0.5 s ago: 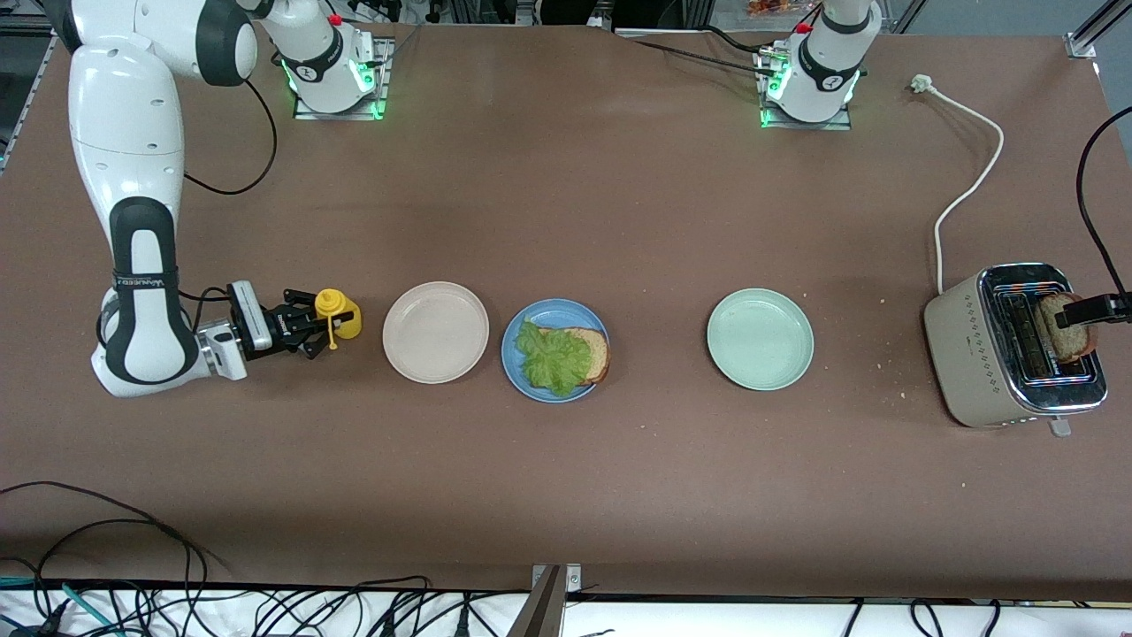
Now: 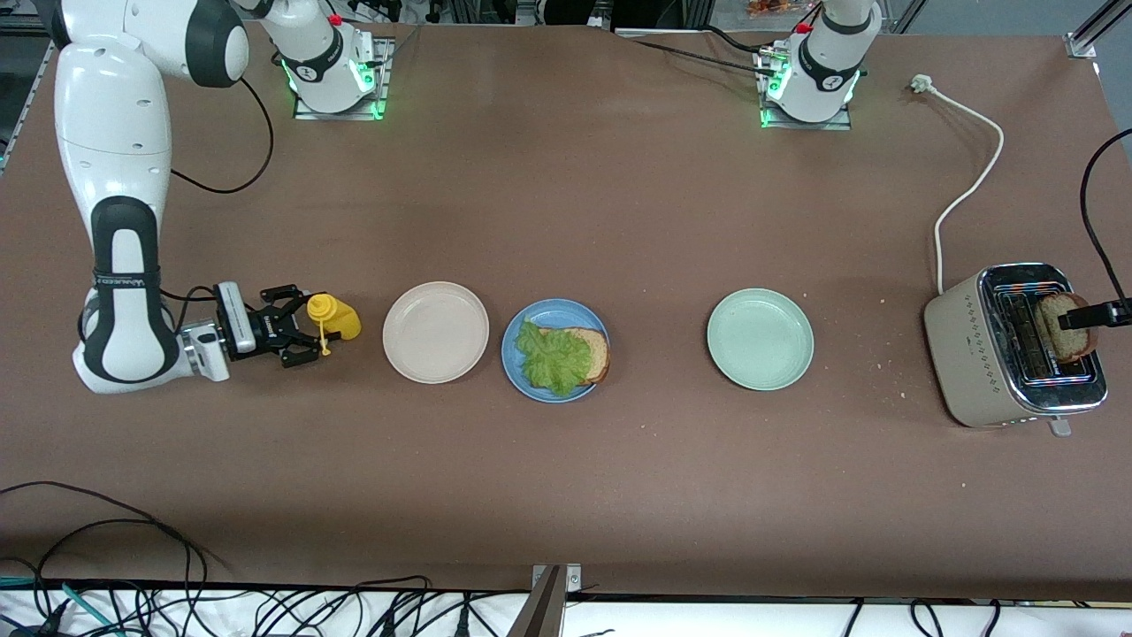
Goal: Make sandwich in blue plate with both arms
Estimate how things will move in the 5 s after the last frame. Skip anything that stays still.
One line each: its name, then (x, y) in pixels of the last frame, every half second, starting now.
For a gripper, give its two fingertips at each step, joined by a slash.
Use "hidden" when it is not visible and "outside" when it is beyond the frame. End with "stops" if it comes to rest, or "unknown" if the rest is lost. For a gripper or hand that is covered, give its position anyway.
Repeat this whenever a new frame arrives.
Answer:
toasted bread slice: (1065, 327) (1064, 327) (1064, 327) (1063, 327) (1085, 303) (1071, 301) (1001, 318) (842, 317) (705, 318) (599, 303) (556, 322)
robot's left gripper: (1067, 319)/(1128, 311) (1046, 329)/(1104, 322) (1062, 326)/(1094, 323) (1080, 322)/(1087, 321) (1127, 288)/outside (1123, 278)/(1129, 279) (1037, 300)/(1043, 302) (862, 301)/(867, 303) (718, 307)/(722, 308) (610, 294)/(614, 294) (564, 311)/(568, 311)
robot's right gripper: (340, 332)/(327, 296) (286, 341)/(276, 294) (247, 332)/(242, 279) (216, 319)/(228, 265) (208, 305)/(237, 256) (155, 254)/(202, 215) (170, 214)/(232, 197) (182, 189)/(244, 183) (99, 217)/(161, 210) (82, 184)/(149, 185) (85, 191)/(153, 193)

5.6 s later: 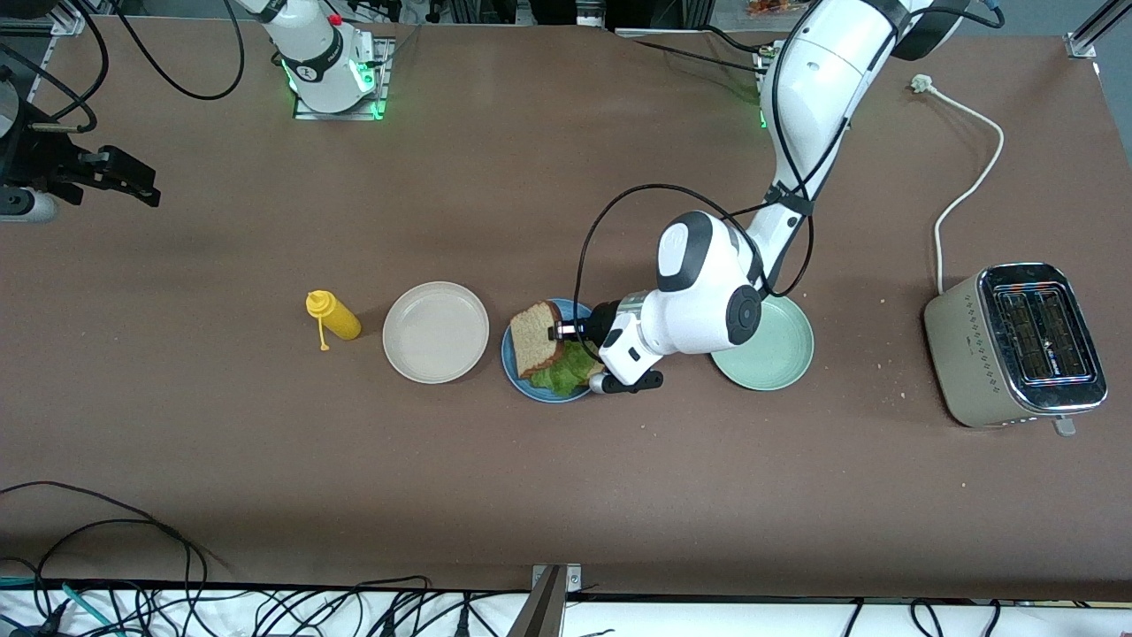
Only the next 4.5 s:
toasted bread slice: (536, 338) (553, 352) stops
robot's left gripper: (550, 329)/(553, 329) (570, 346)/(577, 346) (576, 349)/(609, 356) (591, 356)/(631, 366) (720, 373)/(764, 385) (824, 328)/(878, 343) (892, 234)/(960, 252) (946, 205)/(1022, 217) (979, 195)/(1057, 203) (974, 199)/(1051, 208)

